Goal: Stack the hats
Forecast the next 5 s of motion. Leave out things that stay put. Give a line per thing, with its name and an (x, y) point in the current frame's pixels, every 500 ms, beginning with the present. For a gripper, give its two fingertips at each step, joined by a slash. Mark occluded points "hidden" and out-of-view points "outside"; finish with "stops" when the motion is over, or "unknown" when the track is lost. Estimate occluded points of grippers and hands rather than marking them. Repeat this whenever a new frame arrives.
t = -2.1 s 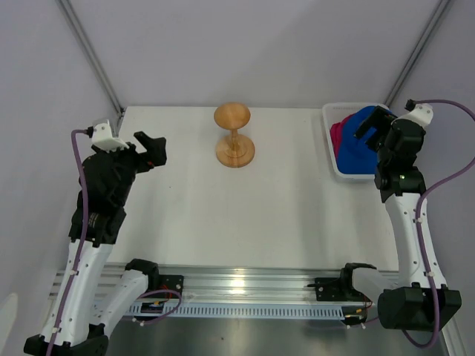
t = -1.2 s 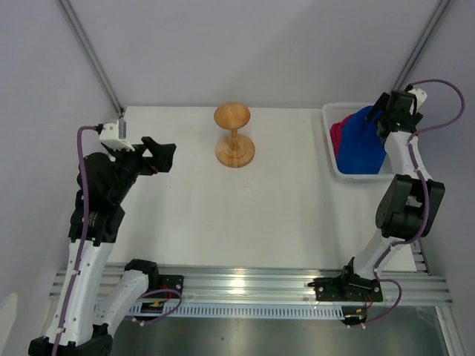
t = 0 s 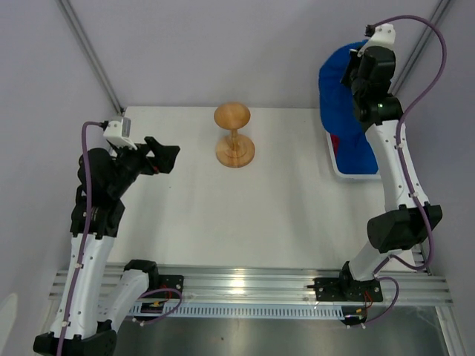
blue baseball cap: (346, 90) (239, 85) (231, 114) (234, 119) (234, 134) stops
blue baseball cap: (366, 140) (366, 140) (366, 140) (366, 140) (366, 140) (366, 140) (366, 140) (366, 140) (364, 137) (333, 109) (260, 85)
robot's right gripper: (352, 66)/(352, 66) (257, 57)/(257, 57) (234, 89)/(234, 89) (237, 91)/(237, 91) (231, 103)/(250, 99) (238, 94)/(260, 90) (345, 116)/(371, 125) (373, 132)/(395, 144) (371, 131)/(372, 132) (348, 97)/(348, 97) (266, 75)/(267, 75)

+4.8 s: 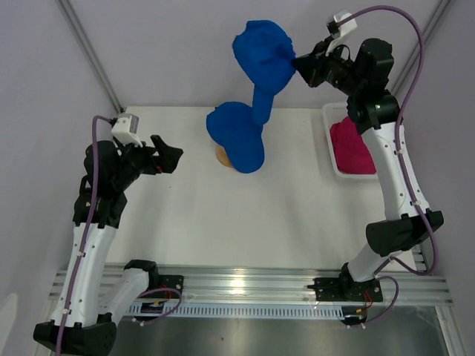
blue baseball cap: (264, 63) (253, 118) (245, 110) (237, 82) (240, 112) (239, 121) (238, 129) (237, 131) stops
robot's left gripper: (156, 148)/(181, 149) (155, 148)/(180, 150) (155, 148)/(180, 150) (155, 148)/(180, 150) (155, 148)/(180, 150) (155, 148)/(180, 150) (155, 148)/(180, 150) (156, 148)/(181, 150) (161, 149)/(184, 148) (176, 96)/(193, 90) (197, 97)/(212, 90)
robot's right gripper: (291, 62)/(292, 61) (250, 96)/(250, 96) (247, 89)/(247, 89) (259, 65)/(259, 65) (252, 92)/(252, 92) (247, 101)/(247, 101) (252, 113)/(252, 113) (240, 128)/(251, 120) (250, 117)/(273, 105) (262, 109)/(282, 105) (263, 123)/(284, 119)

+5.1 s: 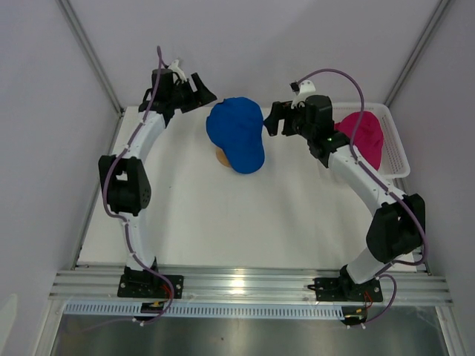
pink baseball cap: (358, 141) (358, 141) (358, 141) (358, 141) (358, 141) (358, 141) (362, 137) (342, 92) (250, 93) (232, 117) (240, 118)
robot's left gripper: (201, 104)/(216, 98) (205, 109)/(218, 105) (201, 136)/(211, 132) (190, 133)/(204, 128) (165, 121)/(183, 111) (161, 111)/(180, 103) (162, 113)/(181, 105) (169, 112)/(187, 106) (160, 113)/(180, 107) (156, 116)/(175, 110) (161, 118)/(179, 112)
robot's right gripper: (265, 121)/(287, 117) (271, 120)/(294, 117) (277, 122)/(302, 120) (314, 120)/(340, 126) (378, 133)/(401, 147) (370, 142)/(383, 150) (376, 132)/(376, 132) (367, 77)/(367, 77) (252, 76)/(252, 76) (242, 102)/(242, 102) (252, 103)/(252, 103)

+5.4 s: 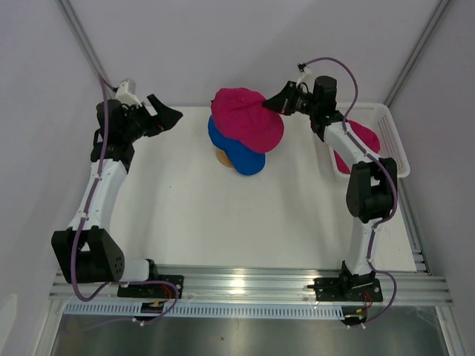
pink baseball cap: (246, 119) (244, 124) (242, 128) stops
robot's left gripper: (164, 120)/(181, 113) (169, 117)/(183, 108) (197, 96)/(211, 89) (201, 108)/(216, 103) (197, 107)/(213, 103) (193, 120)/(209, 116) (189, 90)/(207, 86) (204, 96)/(220, 95) (204, 104)/(221, 103) (197, 120)/(213, 118) (197, 130)/(213, 127)
robot's right gripper: (262, 104)/(262, 104) (257, 117)/(257, 117) (258, 125)/(258, 125) (259, 125)/(259, 125) (260, 128)/(261, 127) (256, 133)/(268, 131) (263, 122)/(280, 119) (275, 133)/(295, 131) (279, 134)/(300, 134) (269, 151)/(285, 158) (269, 144)/(279, 153)

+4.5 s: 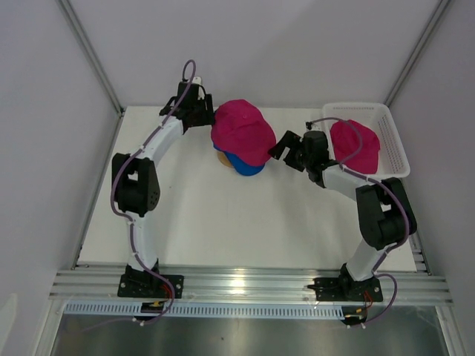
robot's left gripper: (197, 121)/(213, 120) (197, 130)/(212, 128) (193, 140)/(209, 138) (193, 143)/(208, 139) (193, 138)/(208, 135) (193, 123)/(209, 119) (198, 115)/(213, 112) (197, 131)/(211, 129) (195, 137)/(210, 135) (192, 131)/(207, 128) (198, 136)/(211, 133)
robot's right gripper: (269, 151)/(285, 160) (269, 143)/(279, 152) (270, 138)/(279, 146) (272, 127)/(280, 134) (270, 132)/(273, 135) (271, 145)/(271, 145) (273, 140)/(277, 144) (269, 118)/(279, 124) (264, 128)/(275, 134) stops

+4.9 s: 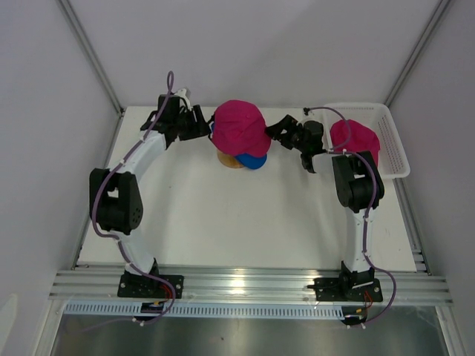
robot's left gripper: (198, 134)/(211, 131) (212, 130)/(212, 130) (206, 114)/(206, 114) (209, 107)/(209, 107) (210, 127)/(210, 127) (209, 129)/(209, 129) (209, 128)/(209, 128) (208, 128)/(208, 128) (206, 115)/(206, 115) (205, 116)/(207, 116) (182, 104)/(205, 102)
robot's right gripper: (264, 130)/(275, 136) (266, 130)/(275, 136) (268, 138)/(276, 144) (272, 136)/(279, 143) (270, 137)/(277, 144) (265, 142)/(271, 150) (263, 144)/(265, 147) (265, 145)/(265, 145) (262, 151)/(263, 154) (265, 159)/(276, 167) (325, 96)/(343, 106)

